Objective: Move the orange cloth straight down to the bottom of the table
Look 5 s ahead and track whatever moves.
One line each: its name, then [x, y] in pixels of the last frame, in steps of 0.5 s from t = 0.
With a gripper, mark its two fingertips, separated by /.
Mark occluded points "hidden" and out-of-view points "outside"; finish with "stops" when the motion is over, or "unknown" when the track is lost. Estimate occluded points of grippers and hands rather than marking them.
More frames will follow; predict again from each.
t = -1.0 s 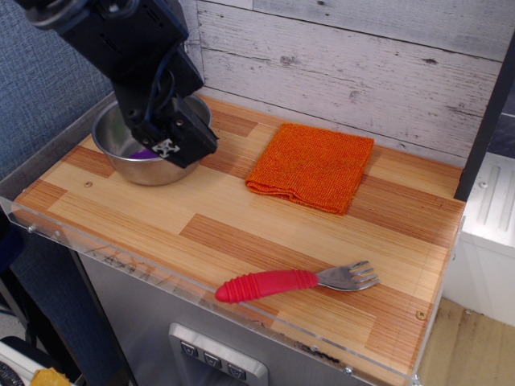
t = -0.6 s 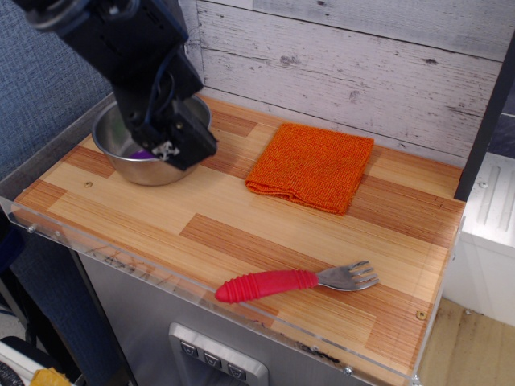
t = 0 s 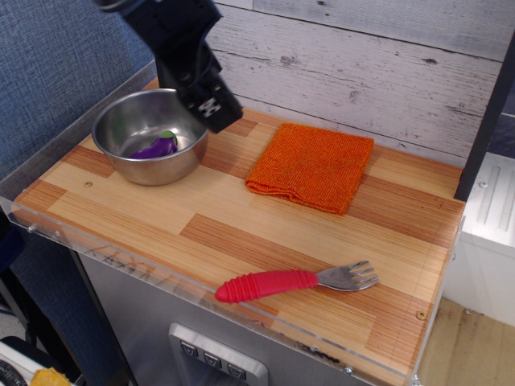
orange cloth: [311, 167] [311, 167] [311, 167] [311, 167] [311, 167] [311, 175] [302, 209] [272, 231] [223, 238] [197, 231] [187, 228]
black robot gripper: [224, 129]/[194, 106] [263, 153]/[236, 127] [284, 166]/[256, 139] [306, 178]/[276, 150] [309, 188]/[279, 158] [309, 198]/[280, 165] [297, 235]/[270, 196] [265, 259]/[240, 216] [214, 270]/[190, 227] [184, 261]/[158, 220] [173, 255]/[145, 215]

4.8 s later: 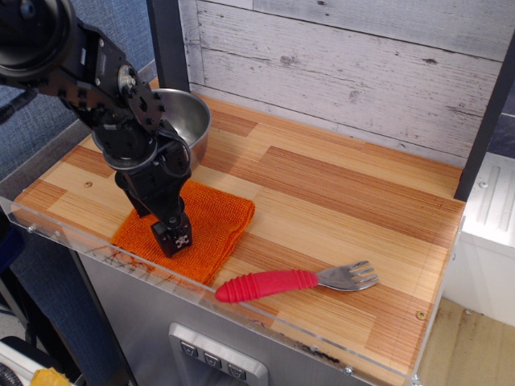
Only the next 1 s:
black robot gripper: [171, 255]/[144, 215] [173, 250]/[145, 211] [164, 221]/[136, 186]

